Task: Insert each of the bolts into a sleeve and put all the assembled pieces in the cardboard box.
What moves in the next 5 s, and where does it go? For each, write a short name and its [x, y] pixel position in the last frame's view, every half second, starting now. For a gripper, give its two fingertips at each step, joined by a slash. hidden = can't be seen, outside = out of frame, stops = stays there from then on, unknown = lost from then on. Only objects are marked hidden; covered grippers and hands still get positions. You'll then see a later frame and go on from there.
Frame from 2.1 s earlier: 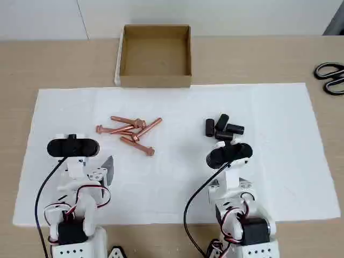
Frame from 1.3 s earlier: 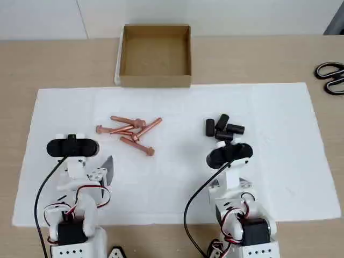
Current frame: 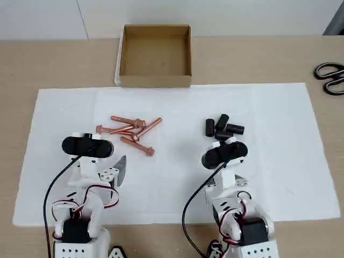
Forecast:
left gripper: [90, 153]/[125, 155] [77, 147]/[111, 149] [64, 141]/[98, 143] [61, 137]/[95, 138] [72, 135]/[106, 137] [73, 135]/[106, 137] [73, 136]/[107, 137] [74, 137]/[107, 138] [74, 137]/[107, 138] [74, 137]/[107, 138] [79, 132]/[110, 136]
right gripper: [213, 163]/[231, 157] [232, 142]/[254, 140] [251, 120]/[277, 122] [248, 113]/[272, 115] [218, 124]/[234, 121] [206, 124]/[224, 121] [200, 127]/[219, 124] [201, 129]/[218, 126] [203, 129]/[217, 127] [202, 129]/[214, 128] [205, 126]/[217, 124]

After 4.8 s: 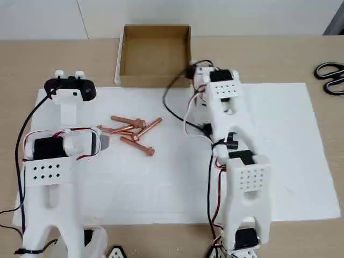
black sleeve: [208, 128] [215, 122] [223, 116] stops
left gripper: [74, 137]/[107, 138] [86, 126]/[114, 134] [99, 116]/[120, 130] [111, 109]/[130, 124] [114, 112]/[127, 124] [113, 111]/[124, 122] [112, 108]/[121, 118] [111, 108]/[126, 121] [111, 109]/[127, 123] [113, 108]/[129, 121] [117, 106]/[130, 117]
right gripper: [203, 128]/[214, 127] [210, 122]/[221, 121] [217, 115]/[229, 115] stops

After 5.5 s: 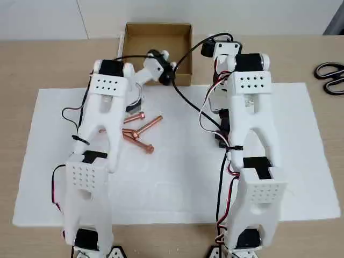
copper bolt: hidden hidden hidden [106, 144] [108, 148] [110, 153] [111, 153] [108, 152] [99, 139] [95, 119] [94, 99]
black sleeve: [224, 115] [224, 115] [223, 115] [223, 115] [222, 115] [221, 115] [221, 115] [221, 115] [214, 107] [224, 88] [220, 127]
left gripper: [120, 105]/[132, 113] [115, 114]/[127, 121] [110, 123]/[121, 129] [105, 133]/[116, 137] [107, 137]/[117, 141] [109, 142]/[118, 146] [109, 143]/[118, 146] [107, 141]/[115, 144] [98, 129]/[107, 132] [91, 115]/[101, 116] [88, 97]/[100, 97]
right gripper: [218, 114]/[230, 113] [218, 114]/[230, 113] [217, 114]/[229, 113] [217, 114]/[228, 113] [216, 114]/[228, 113] [216, 114]/[227, 113] [216, 114]/[227, 113] [216, 114]/[227, 113] [208, 107]/[220, 105] [217, 91]/[230, 87] [213, 131]/[226, 127]

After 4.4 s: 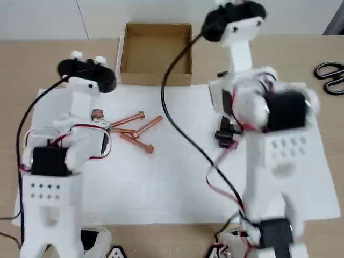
copper bolt: [97, 124] [89, 101] [113, 93] [146, 99] [170, 109] [172, 112] [174, 115] [175, 120] [177, 126] [176, 134] [176, 140]
black sleeve: [224, 78] [224, 125] [203, 134] [190, 143] [184, 150] [182, 150] [182, 150] [182, 150] hidden hidden hidden
left gripper: [92, 119]/[103, 121] [83, 98]/[95, 98] [107, 91]/[120, 90] [140, 96]/[152, 96] [164, 106]/[176, 107] [167, 109]/[179, 109] [169, 111]/[181, 113] [170, 116]/[181, 117] [171, 124]/[183, 125] [171, 133]/[182, 134] [170, 139]/[182, 140]
right gripper: [217, 81]/[230, 78] [217, 130]/[231, 125] [197, 139]/[209, 133] [184, 147]/[195, 141] [178, 153]/[189, 147] [177, 154]/[188, 148] stops

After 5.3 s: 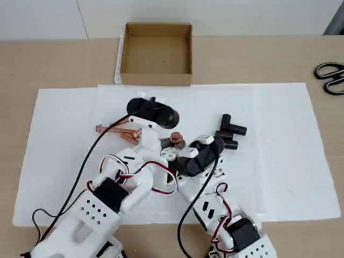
copper bolt: [177, 142] [180, 147] [185, 147] [190, 146] hidden hidden [182, 40] hidden hidden hidden [179, 58]
black sleeve: hidden hidden hidden hidden hidden [214, 67] [182, 41] hidden hidden hidden [182, 62]
left gripper: [170, 140]/[182, 142] [171, 140]/[187, 148] [147, 128]/[168, 131] [123, 117]/[150, 115] [90, 126]/[118, 121] [54, 141]/[83, 134] [54, 141]/[83, 134] [56, 144]/[85, 137] [58, 146]/[87, 140] [57, 145]/[86, 138] [58, 143]/[88, 137]
right gripper: [176, 155]/[187, 148] [177, 154]/[188, 148] [181, 153]/[192, 147] [185, 152]/[196, 146] [196, 115]/[207, 110] [208, 69]/[220, 64] [174, 48]/[185, 44] [171, 58]/[182, 54] [174, 55]/[188, 50] [180, 36]/[198, 31] [192, 30]/[214, 25]

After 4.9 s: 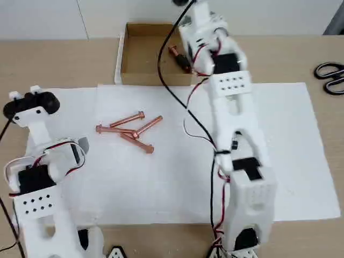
black sleeve: hidden hidden [224, 136] [224, 136] [224, 136] [224, 136] [224, 136] [224, 136] [223, 139] [222, 144] [221, 145]
black sleeve: [229, 145] [229, 145] [229, 145] [229, 145] [229, 145] [229, 145] [229, 145] [229, 145] [228, 148] [226, 154] [226, 155]
left gripper: [56, 144]/[86, 137] [66, 143]/[96, 139] [73, 142]/[104, 141] stops
right gripper: [185, 20]/[207, 15] [220, 66]/[244, 63] [244, 109]/[269, 106] [231, 136]/[246, 124] [236, 136]/[247, 121] [235, 136]/[244, 121] [233, 136]/[242, 121] [232, 137]/[240, 121] [232, 134]/[239, 121] [232, 133]/[238, 121] [230, 129]/[235, 117]

